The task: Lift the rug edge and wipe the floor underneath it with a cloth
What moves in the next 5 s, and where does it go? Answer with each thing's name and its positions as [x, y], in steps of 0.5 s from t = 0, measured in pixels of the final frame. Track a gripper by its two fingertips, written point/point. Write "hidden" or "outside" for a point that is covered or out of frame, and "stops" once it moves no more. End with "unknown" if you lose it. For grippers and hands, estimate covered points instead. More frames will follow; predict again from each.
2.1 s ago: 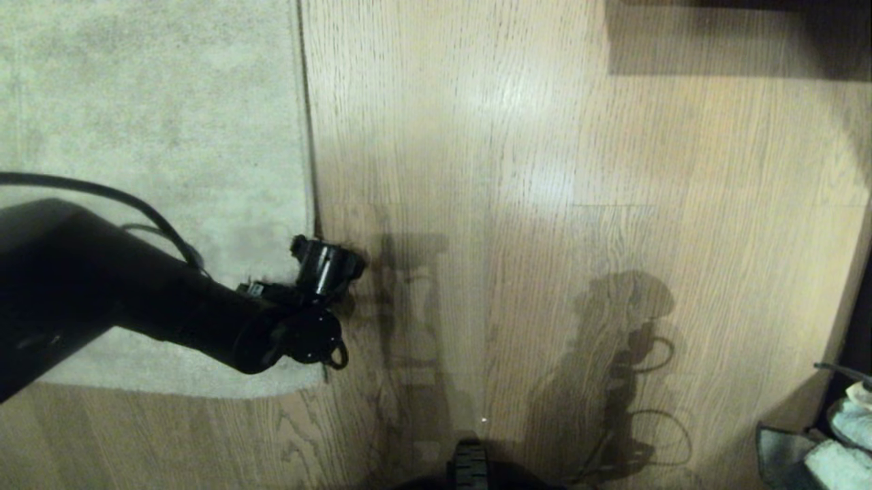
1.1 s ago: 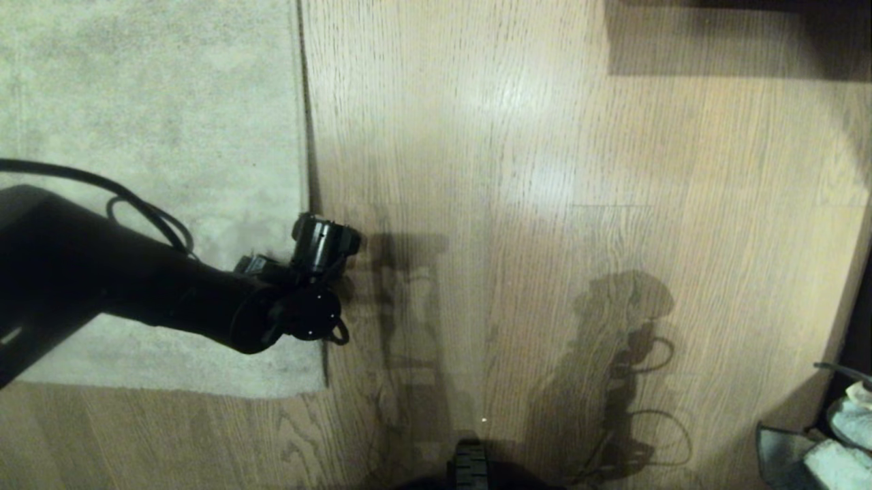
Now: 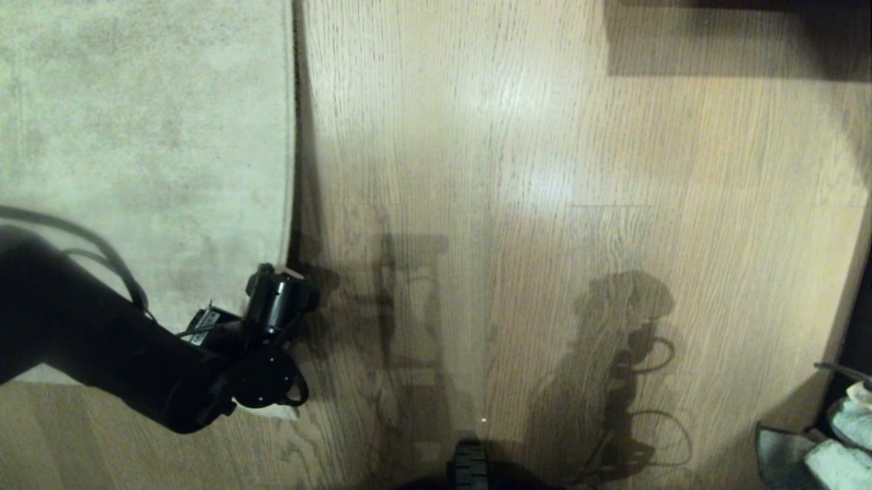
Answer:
light gray rug: [144, 195] [146, 195] [145, 185] [142, 169] [138, 162] [133, 158] [131, 158] stops
robot's left gripper: [204, 333]/[260, 355] [232, 340]/[242, 344] [242, 317]/[247, 320] [227, 287]/[232, 290] [202, 273]/[208, 276] [143, 281]/[149, 286] [136, 291]/[142, 295] [139, 303]/[146, 307] [140, 297]/[147, 300] [137, 302]/[144, 306] [138, 310]/[146, 314]

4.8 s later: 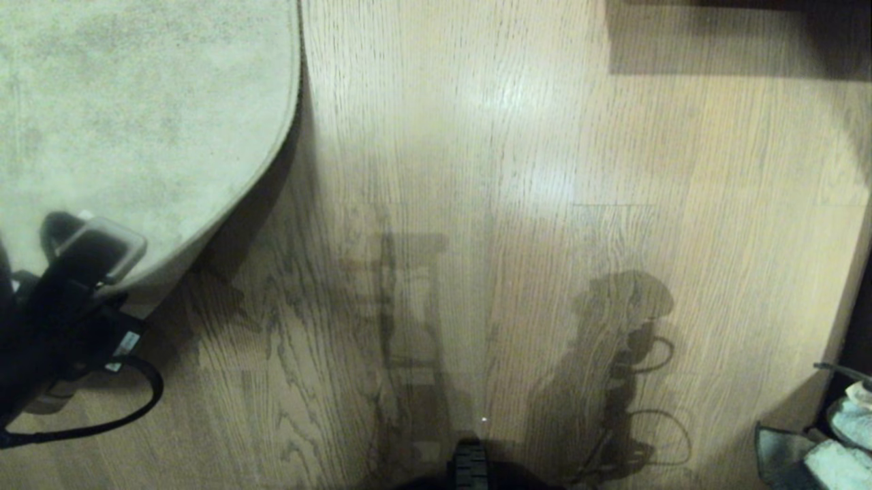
light gray rug: [125, 158] [125, 158] [125, 158] [123, 157] [138, 174] [147, 192] [151, 199] stops
gray and light blue cloth: [831, 442] [831, 442] [831, 442] [835, 442] [832, 441] [830, 441] [830, 441] [830, 441] [830, 441] [825, 437] [801, 396]

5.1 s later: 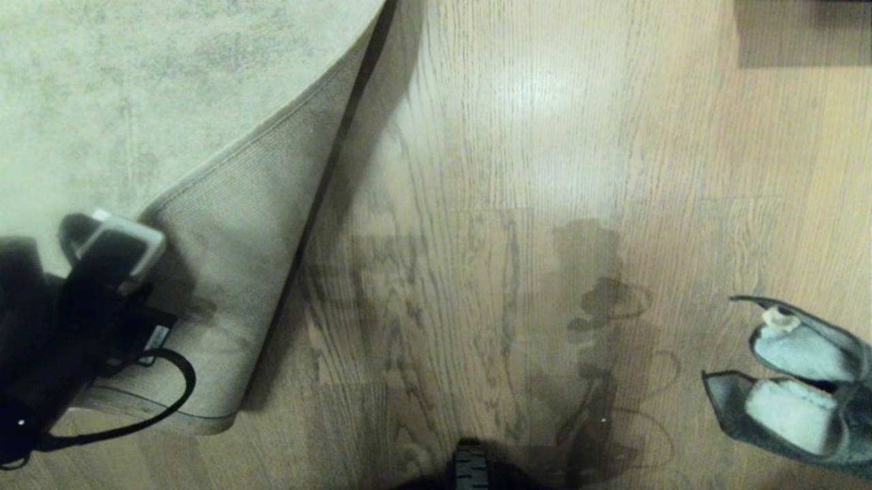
gray and light blue cloth: [796, 387] [628, 277] [406, 255] [366, 289] [366, 322] [390, 299] [413, 277] [415, 277] [405, 300] [391, 283] [380, 244]
robot's left gripper: [148, 310]/[155, 312] [156, 313]/[163, 315] [162, 322]/[170, 325] [161, 331]/[169, 334] [162, 340]/[169, 342] [162, 343]/[169, 346] [163, 346]/[170, 349] [163, 347]/[170, 350] [163, 349]/[170, 352] stops
robot's right gripper: [871, 419]/outside [648, 303]/[649, 300] [418, 280]/[421, 277] [369, 316]/[372, 314] [361, 370]/[363, 368] [413, 330]/[415, 329] [436, 277]/[438, 276] [429, 270]/[432, 269] [405, 329]/[408, 327] [390, 270]/[393, 269] [413, 218]/[415, 217]

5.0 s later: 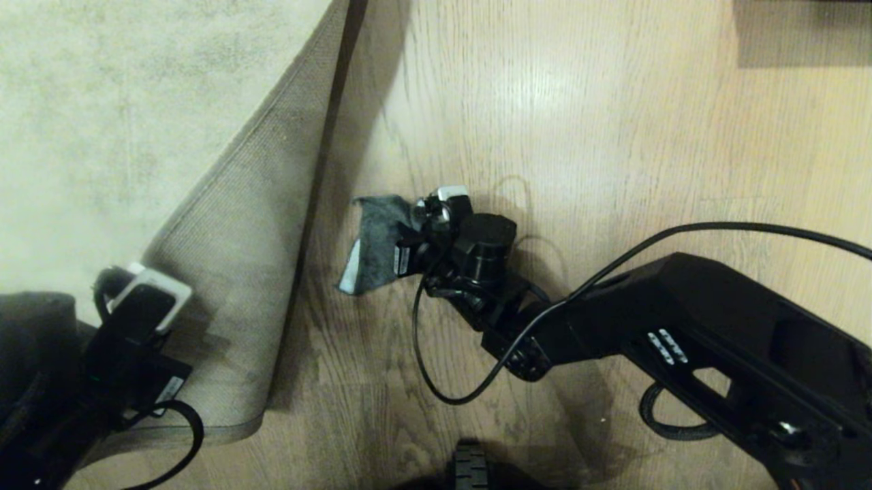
gray and light blue cloth: [380, 244] [398, 286] [392, 317] [389, 312] [386, 250] [401, 227] [407, 299] [405, 326] [402, 262] [417, 233] [408, 308]
robot's left gripper: [163, 355]/[170, 358] [162, 354]/[169, 357] [163, 355]/[170, 358] [163, 362]/[170, 365] [163, 370]/[170, 373] [162, 371]/[169, 374] stops
robot's right gripper: [413, 218]/[415, 217] [406, 277]/[409, 277] [380, 357]/[383, 356] [380, 311]/[382, 310] [423, 226]/[425, 225] [437, 192]/[439, 192] [406, 309]/[408, 308] [388, 348]/[390, 346] [420, 241]/[423, 241] [431, 209]/[433, 209] [399, 328]/[402, 326]

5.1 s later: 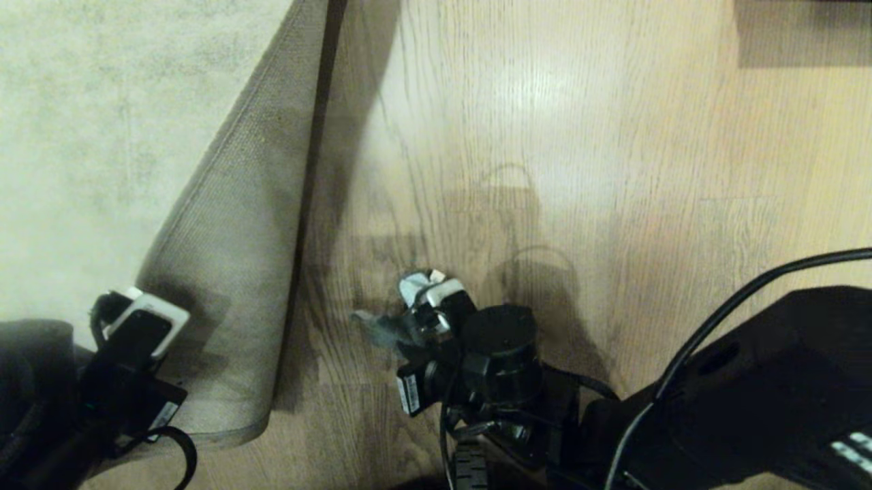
gray and light blue cloth: [406, 318] [389, 318] [408, 265] [471, 189] [594, 163] [735, 230] [811, 363] [822, 436] [818, 451] [824, 453] [836, 450]
robot's left gripper: [159, 378]/[166, 381] [158, 385]/[165, 388] [157, 391]/[164, 394] [157, 392]/[164, 395] [158, 392]/[165, 395] [159, 393]/[166, 396] [171, 397]/[177, 401] [172, 402]/[179, 406] [171, 405]/[177, 408] [172, 406]/[178, 409] [186, 403]/[192, 406]
robot's right gripper: [396, 340]/[399, 339] [371, 338]/[373, 336] [409, 257]/[412, 256] [476, 172]/[479, 171] [597, 145]/[600, 145] [744, 230]/[749, 230] [842, 373]/[846, 372] outside outside outside outside

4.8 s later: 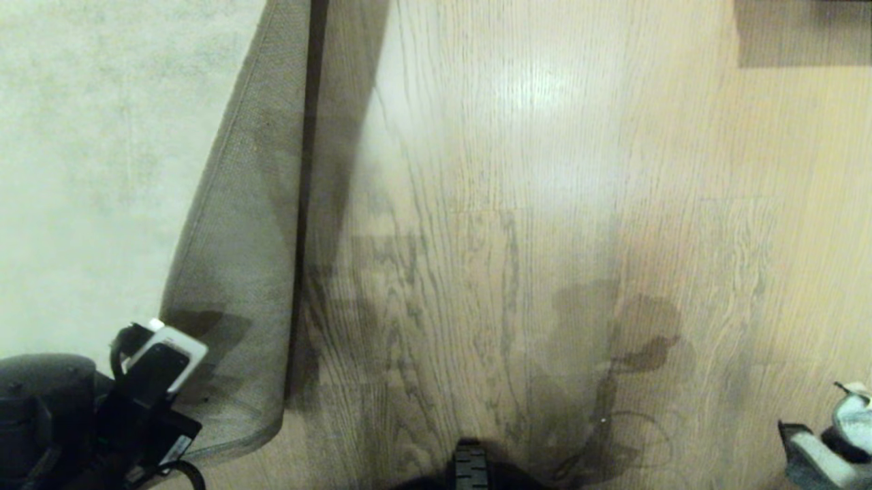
light gray rug: [147, 220] [150, 220] [150, 223] [182, 203] [199, 191] [202, 185] [205, 192] [214, 201] stops
robot's left gripper: [177, 405]/[183, 408] [192, 401]/[198, 404] [191, 410]/[198, 413] [192, 438]/[210, 448] [195, 393]/[253, 416] [175, 350]/[257, 362] [170, 336]/[257, 339] [167, 339]/[254, 343] [229, 421]/[244, 426] outside [329, 473]/[330, 474]

